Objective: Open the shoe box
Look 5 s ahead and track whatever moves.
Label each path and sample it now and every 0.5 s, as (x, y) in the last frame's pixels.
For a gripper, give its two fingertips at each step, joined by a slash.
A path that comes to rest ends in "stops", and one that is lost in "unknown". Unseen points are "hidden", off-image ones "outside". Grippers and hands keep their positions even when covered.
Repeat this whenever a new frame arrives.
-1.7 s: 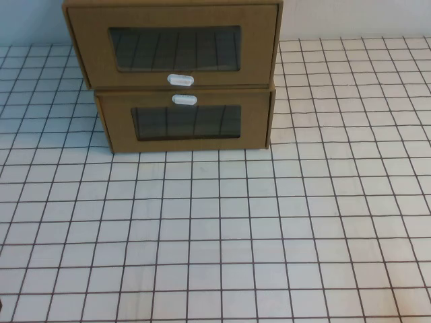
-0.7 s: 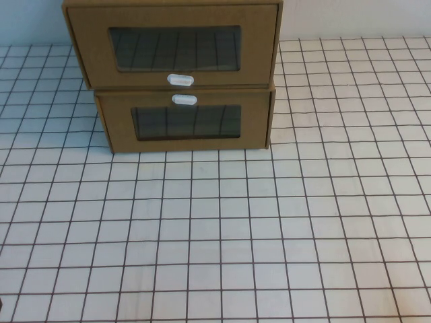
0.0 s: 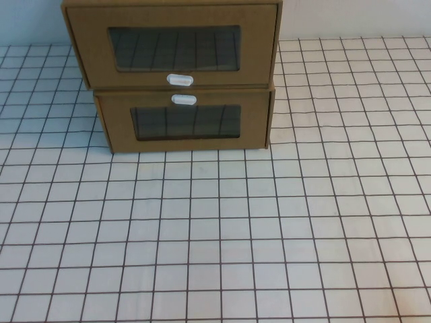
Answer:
left gripper: outside outside outside outside outside (117, 1)/(112, 0) (122, 1)/(117, 0) (127, 1)/(121, 0) (131, 1)/(125, 0) (133, 1)/(128, 0) (137, 2)/(134, 0)
right gripper: outside outside outside outside outside outside outside (357, 179)/(359, 195) (244, 179)/(234, 230) (197, 120)/(194, 182) (186, 101)/(184, 145)

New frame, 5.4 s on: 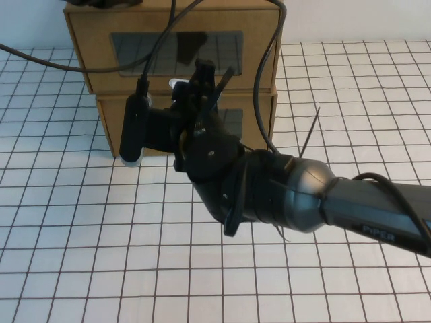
left gripper: (141, 3)/(140, 0) (145, 7)/(145, 1) (147, 7)/(147, 1) stops
right gripper: (181, 86)/(179, 121) (179, 85)/(179, 115) (179, 86)/(179, 111) (180, 84)/(179, 104) (179, 80)/(179, 96) (179, 81)/(179, 94) (179, 80)/(179, 94) stops

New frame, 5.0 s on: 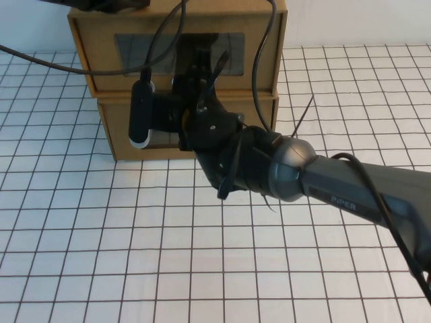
cardboard shoe box drawer with window: (179, 52) (179, 52) (178, 58) (178, 73) (178, 101) (180, 102) (180, 107) (180, 116) (179, 124) stops
left gripper: (150, 6)/(150, 1) (152, 6)/(152, 1) (151, 4)/(150, 1) (150, 2)/(149, 0) (152, 3)/(152, 0) outside (172, 10)/(176, 3) (172, 10)/(175, 3) outside outside outside
right gripper: (179, 79)/(179, 90) (178, 81)/(178, 90) (177, 92)/(177, 100) (177, 118)/(177, 125) (178, 167)/(178, 175) (181, 169)/(181, 177) (180, 177)/(180, 185) (181, 196)/(181, 204) (193, 220)/(192, 234) (279, 158)/(272, 207) (358, 87)/(345, 168)

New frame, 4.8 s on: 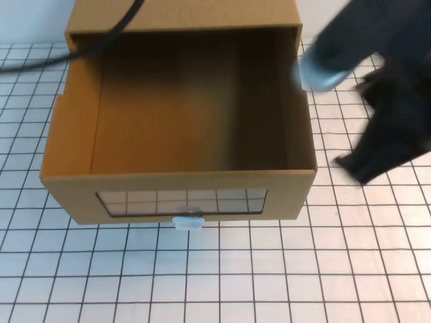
left gripper: outside outside (7, 242)/(1, 233) (10, 251)/(2, 245) (12, 261)/(2, 256) (13, 264)/(3, 261) (13, 264)/(3, 261) (13, 264)/(3, 261) (13, 264)/(3, 261) (13, 264)/(3, 261) outside

